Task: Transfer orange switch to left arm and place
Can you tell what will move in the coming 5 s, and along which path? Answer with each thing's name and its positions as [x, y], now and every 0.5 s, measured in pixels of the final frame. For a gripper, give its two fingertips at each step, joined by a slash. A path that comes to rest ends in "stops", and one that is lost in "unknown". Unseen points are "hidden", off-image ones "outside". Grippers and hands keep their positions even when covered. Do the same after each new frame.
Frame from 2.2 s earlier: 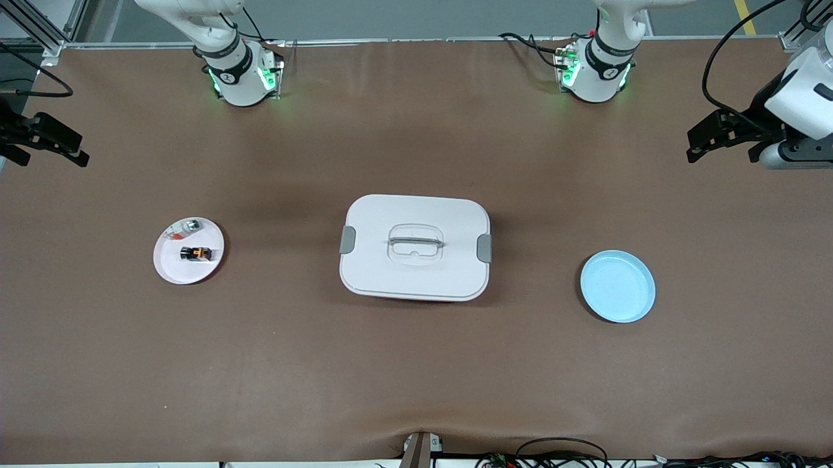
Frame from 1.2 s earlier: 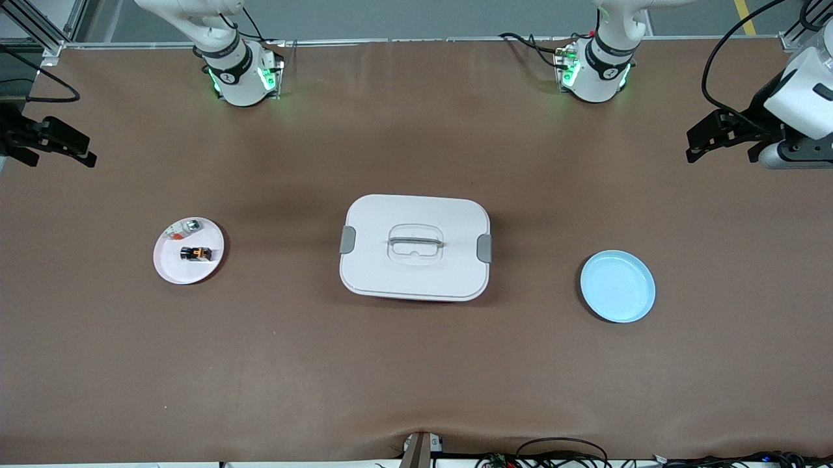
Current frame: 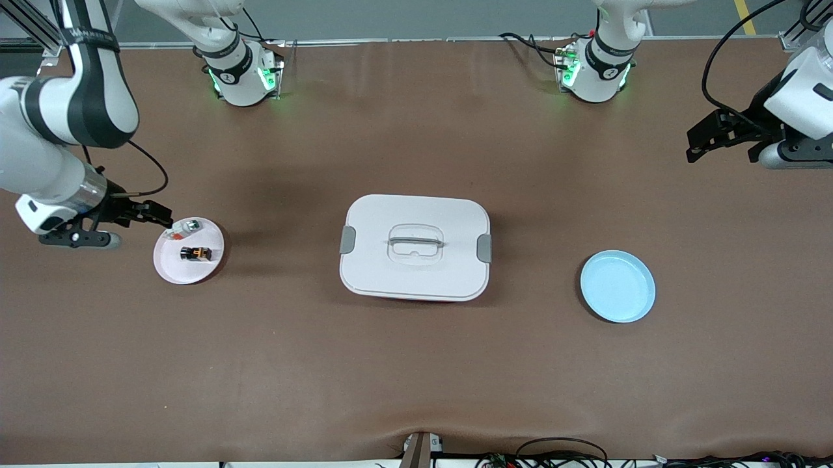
orange and black switch: [197, 254] [197, 254] [197, 254] [197, 254] [197, 254] [197, 254] [197, 254] [197, 254] [199, 247] [209, 225] [218, 203]
robot's left gripper: [691, 158]/[748, 158] [691, 158]/[748, 158] [691, 158]/[748, 158] [691, 158]/[747, 158] [690, 158]/[747, 158] [690, 158]/[747, 158] [690, 158]/[747, 158] [690, 158]/[747, 158] [690, 161]/[746, 160] [682, 178]/[737, 177] [670, 191]/[722, 191]
robot's right gripper: [130, 223]/[169, 225] [142, 234]/[179, 236] [166, 240]/[201, 247] [168, 245]/[203, 251] [175, 252]/[209, 257] [178, 252]/[212, 257] [176, 251]/[210, 256] [182, 252]/[207, 256] [182, 247]/[207, 251] [164, 231]/[193, 235] [169, 194]/[203, 200]

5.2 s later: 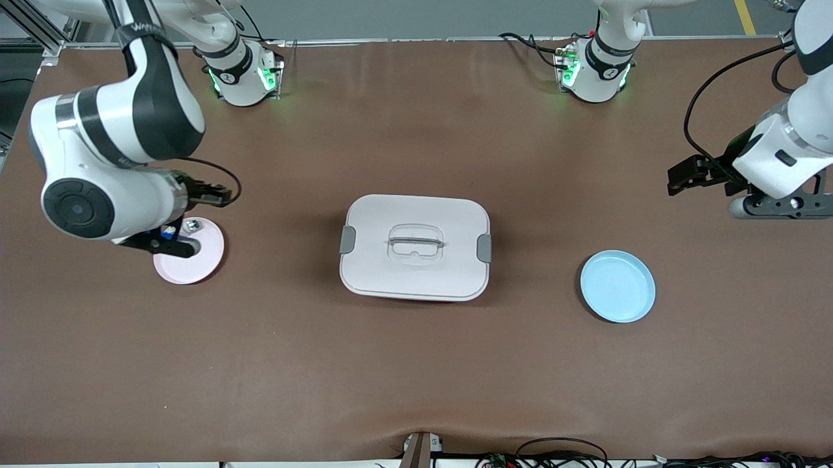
orange and black switch: [221, 196] [304, 172] [387, 148] [427, 150] [466, 154] [484, 157] [488, 157] stops
robot's left gripper: [672, 191]/[725, 191] [686, 174]/[742, 175] [672, 155]/[723, 164] [608, 157]/[649, 172] [560, 156]/[598, 174] [517, 155]/[553, 176] [486, 158]/[517, 176] [487, 159]/[516, 175] [485, 152]/[514, 168] [481, 150]/[508, 165] [477, 151]/[501, 164]
robot's right gripper: [188, 182]/[223, 190] [290, 136]/[320, 153] [374, 120]/[397, 146] [431, 123]/[448, 152] [466, 131]/[478, 163] [483, 136]/[491, 170] [489, 136]/[498, 169] stops

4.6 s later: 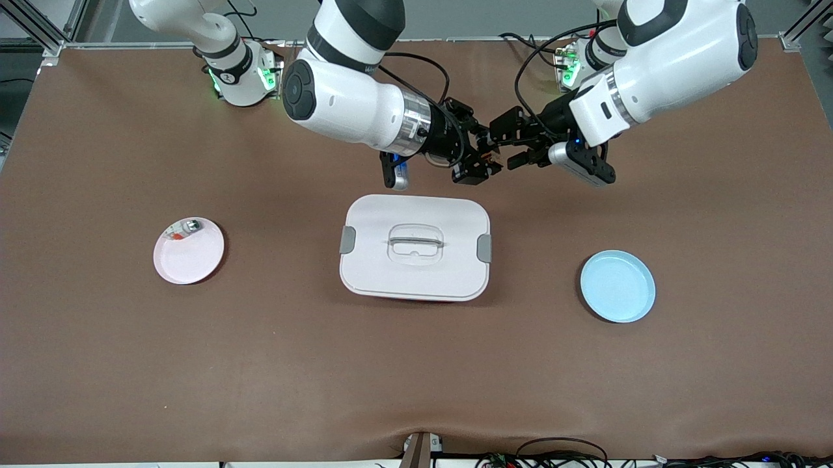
orange and black switch: [491, 156] [492, 156] [493, 156] [493, 156] [495, 161] [528, 173] [573, 196] hidden hidden hidden [622, 287]
robot's left gripper: [479, 150]/[506, 164] [476, 151]/[499, 163] [473, 154]/[489, 163] [473, 155]/[488, 163] [481, 160]/[496, 168] [511, 171]/[528, 180] [571, 193]/[587, 205] [599, 227]/[612, 240] [604, 255]/[612, 271] [627, 272]/[631, 288] [625, 283]/[626, 298]
robot's right gripper: [490, 136]/[498, 169] [490, 135]/[498, 168] [490, 136]/[498, 169] [491, 136]/[499, 169] [487, 130]/[498, 174] [483, 136]/[493, 180] [435, 137]/[452, 179] [359, 136]/[387, 167] [281, 143]/[321, 159] [214, 166]/[257, 174] [138, 186]/[182, 187]

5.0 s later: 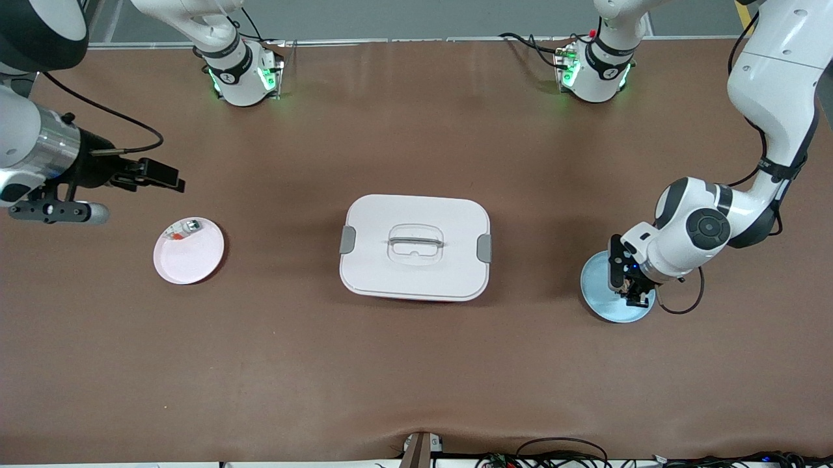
robot's left gripper: [625, 283]/[626, 298] [620, 286]/[619, 301] [617, 283]/[617, 300] [624, 271]/[633, 306] [638, 250]/[668, 284] [691, 235]/[730, 267] [715, 226]/[762, 247] [694, 217]/[745, 221] [724, 206]/[780, 204] [722, 172]/[779, 168] [714, 163]/[770, 161]
robot's right gripper: [137, 186]/[181, 187] [97, 181]/[144, 182] [74, 170]/[123, 172] [71, 160]/[120, 160] [56, 156]/[108, 156] [67, 161]/[117, 161] [56, 161]/[108, 161] [46, 159]/[99, 159] stops

